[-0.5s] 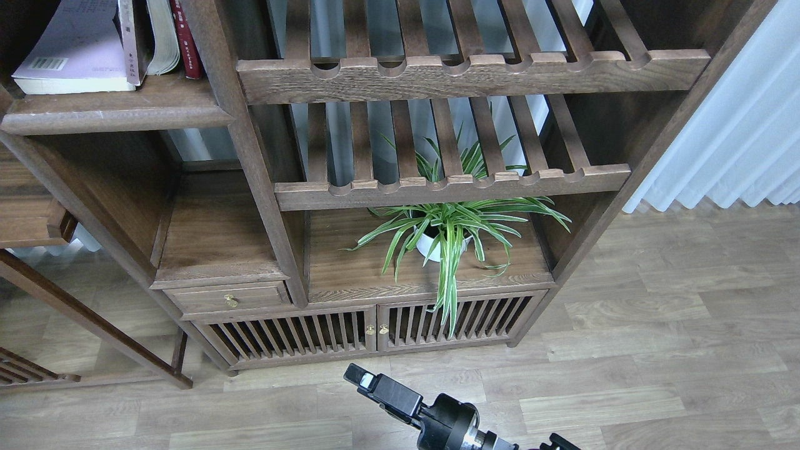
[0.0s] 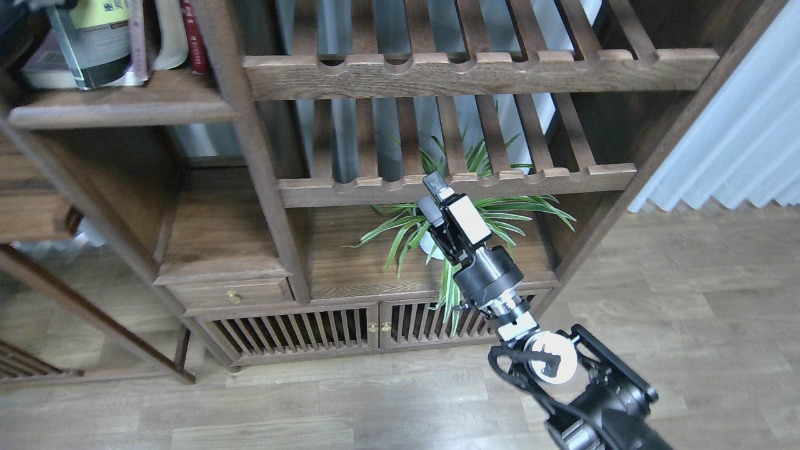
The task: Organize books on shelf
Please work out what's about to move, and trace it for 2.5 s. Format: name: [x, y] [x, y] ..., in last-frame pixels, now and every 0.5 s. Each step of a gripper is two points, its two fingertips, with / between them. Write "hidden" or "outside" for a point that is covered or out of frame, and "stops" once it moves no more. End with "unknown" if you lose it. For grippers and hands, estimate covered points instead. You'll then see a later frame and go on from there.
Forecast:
green and black book: [96, 32] [90, 8] [88, 1] [97, 3] stops
robot's left gripper: outside outside outside outside outside/[100, 14] outside/[121, 59]

